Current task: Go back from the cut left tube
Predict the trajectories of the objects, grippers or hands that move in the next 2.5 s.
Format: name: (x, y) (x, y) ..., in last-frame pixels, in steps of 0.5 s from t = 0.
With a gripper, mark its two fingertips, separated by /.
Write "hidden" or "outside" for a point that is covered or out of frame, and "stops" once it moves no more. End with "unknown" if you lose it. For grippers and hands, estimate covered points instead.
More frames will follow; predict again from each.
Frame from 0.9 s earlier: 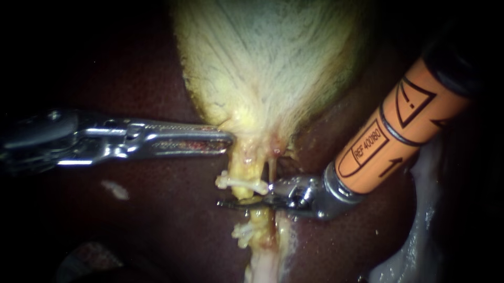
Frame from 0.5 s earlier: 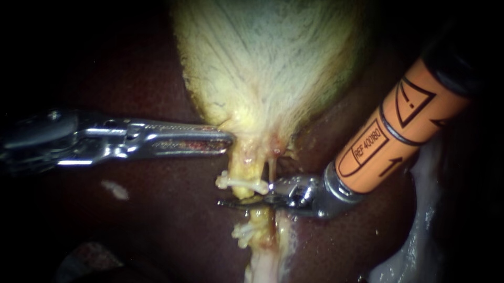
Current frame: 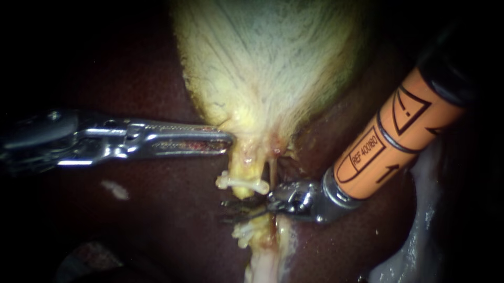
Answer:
left gripper (forceps): (233, 137)/(230, 149) (232, 137)/(229, 149) (232, 137)/(229, 149) (232, 138)/(229, 149) (242, 144)/(238, 156) (257, 149)/(254, 161)
right gripper (curved scissors): (222, 204)/(221, 220) (227, 218)/(228, 244) (275, 213)/(284, 250) (316, 160)/(322, 203) (324, 155)/(329, 198) (320, 158)/(327, 201)

